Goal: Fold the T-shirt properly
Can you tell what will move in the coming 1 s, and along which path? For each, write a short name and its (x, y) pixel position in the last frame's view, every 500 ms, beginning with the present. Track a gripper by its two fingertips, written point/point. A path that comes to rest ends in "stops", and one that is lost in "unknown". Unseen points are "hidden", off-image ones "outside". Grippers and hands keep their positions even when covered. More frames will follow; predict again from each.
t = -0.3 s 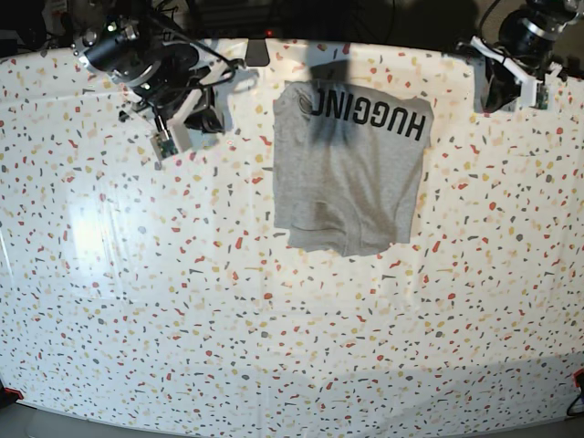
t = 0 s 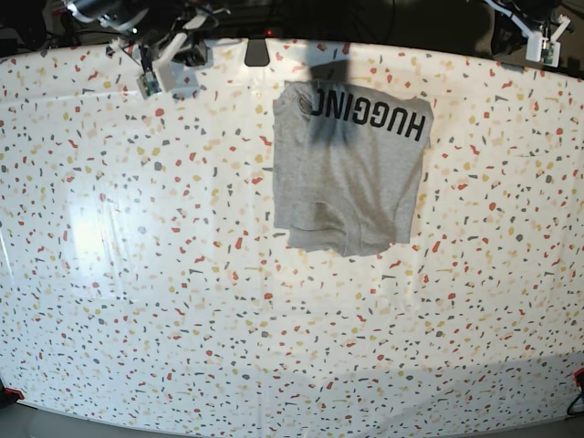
robot's left gripper: (495, 51)/(494, 51) outside outside
robot's right gripper: (214, 63)/(213, 64) outside outside

